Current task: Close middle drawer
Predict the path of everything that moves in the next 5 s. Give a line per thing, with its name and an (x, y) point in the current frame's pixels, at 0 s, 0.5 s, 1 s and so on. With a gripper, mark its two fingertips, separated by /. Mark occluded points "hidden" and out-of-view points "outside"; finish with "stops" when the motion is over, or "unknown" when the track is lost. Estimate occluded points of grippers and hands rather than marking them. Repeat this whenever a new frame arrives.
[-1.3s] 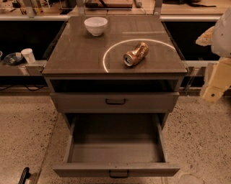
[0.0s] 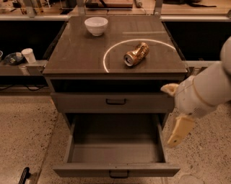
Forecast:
robot gripper: (161, 89)/(170, 146) (153, 107)/(159, 162) (151, 115)/(155, 165) (152, 131)/(154, 174) (151, 152)/(151, 172) (149, 162)/(150, 167) (143, 173)/(144, 178) (140, 178)/(142, 182) (138, 178)/(139, 181) (138, 176)/(139, 181) (137, 174)/(138, 178)

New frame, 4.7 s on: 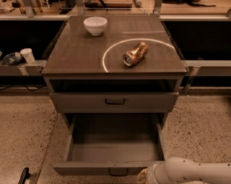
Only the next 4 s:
gray drawer with black handle: (117, 142) (117, 139) (117, 137) (117, 135) (117, 131) (117, 126) (116, 122) (116, 119) (116, 116)
robot gripper: (138, 176)/(139, 180) (137, 173)/(137, 178) (136, 172)/(137, 176) (136, 167)/(137, 171) (136, 159)/(137, 163) (136, 151)/(136, 154) (136, 145)/(136, 152) (137, 140)/(135, 151) (138, 134)/(135, 151)

